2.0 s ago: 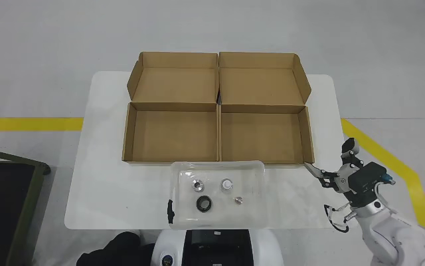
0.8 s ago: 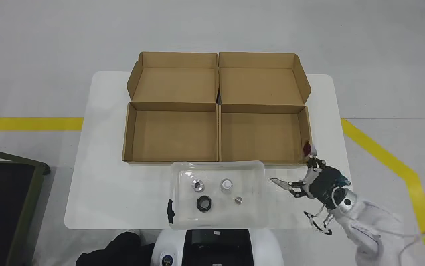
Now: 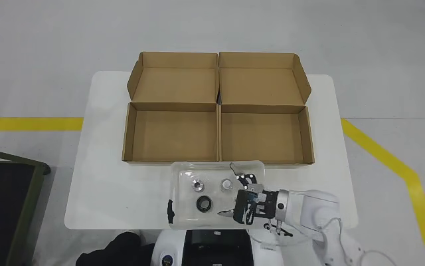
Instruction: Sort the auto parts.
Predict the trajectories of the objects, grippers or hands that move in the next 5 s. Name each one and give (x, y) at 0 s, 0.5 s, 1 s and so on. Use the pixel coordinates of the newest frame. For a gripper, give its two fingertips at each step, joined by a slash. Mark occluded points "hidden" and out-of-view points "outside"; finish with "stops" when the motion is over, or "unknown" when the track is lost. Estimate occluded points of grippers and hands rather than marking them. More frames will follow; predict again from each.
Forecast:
small white bottle: (227, 185) (227, 185) (227, 185) (226, 186) (225, 188) (227, 187) (231, 173) (245, 139) (265, 116) (274, 108) (239, 124)
robot's right gripper: (219, 216)/(229, 166) (218, 211)/(228, 165) (218, 205)/(226, 170) (219, 193)/(223, 177) (217, 194)/(219, 180) (214, 196)/(217, 179) (213, 183)/(218, 164) (234, 145)/(243, 123) (267, 112)/(279, 90) (262, 115)/(274, 94) (229, 129)/(239, 113)

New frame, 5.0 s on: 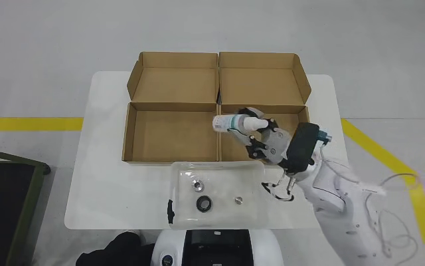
robot's right gripper: (229, 129)/(239, 113) (232, 127)/(240, 116) (233, 127)/(241, 117) (232, 131)/(240, 123) (229, 137)/(242, 120) (229, 145)/(254, 107) (226, 183)/(239, 135) (234, 210)/(236, 162) (240, 218)/(236, 173) (240, 207)/(237, 185) (239, 208)/(236, 192)

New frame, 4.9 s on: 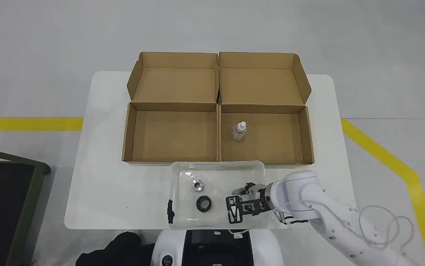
small metal spark plug: hidden hidden (218, 186) (217, 176) (217, 162) (224, 150) (231, 141) (236, 140) (252, 141) (255, 138) (256, 136)
robot's right gripper: (240, 209)/(236, 190) (236, 203)/(234, 197) (223, 194)/(223, 187) (215, 180)/(216, 172) (214, 168)/(216, 159) (223, 156)/(226, 145) (231, 144)/(234, 134) (231, 146)/(234, 137) (247, 143)/(250, 137) (252, 138)/(255, 133) (252, 135)/(255, 131)

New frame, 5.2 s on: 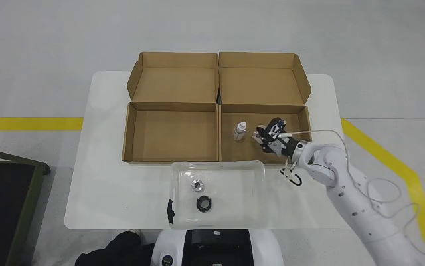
small metal spark plug: (256, 135) (259, 143) (261, 151) (262, 152) (262, 152) (262, 152) (262, 152) (262, 152) (262, 152) hidden hidden
black cylindrical sleeve: (204, 203) (204, 203) (204, 203) (204, 203) (204, 203) (204, 203) (203, 203) (202, 203) (204, 195) (210, 175) (215, 154)
robot's right gripper: (252, 136)/(255, 131) (248, 143)/(257, 131) (248, 145)/(266, 116) (233, 183)/(245, 140) (217, 212)/(220, 168) (210, 217)/(210, 178) (203, 216)/(201, 192) (200, 214)/(199, 194) (199, 210)/(198, 189) (200, 199)/(200, 175) (205, 172)/(208, 144)

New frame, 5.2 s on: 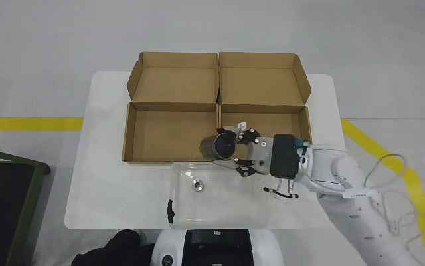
black cylindrical sleeve: (218, 146) (253, 126) (269, 113) (248, 122) (211, 146) (196, 144) (181, 139) (171, 136) (173, 138) (175, 140) (177, 142)
robot's right gripper: (213, 161)/(218, 131) (251, 141)/(260, 108) (267, 125)/(278, 93) (242, 136)/(252, 105) (203, 159)/(209, 132) (189, 155)/(194, 133) (176, 150)/(182, 129) (167, 146)/(172, 127) (167, 148)/(172, 131) (170, 151)/(176, 131) (168, 158)/(177, 118)

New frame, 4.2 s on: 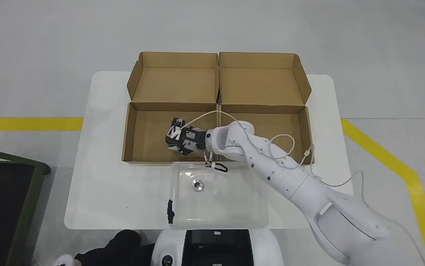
silver metal bushing: (198, 186) (198, 186) (198, 186) (198, 186) (198, 186) (197, 186) (195, 186) (193, 186) (190, 184) (192, 174) (203, 158)
robot's right gripper: (168, 149)/(173, 132) (171, 154)/(178, 128) (168, 162)/(176, 117) (180, 196)/(181, 146) (192, 213)/(190, 166) (196, 202)/(196, 172) (195, 198)/(196, 176) (192, 193)/(192, 180) (185, 193)/(186, 179) (185, 181)/(187, 164) (192, 164)/(196, 142)

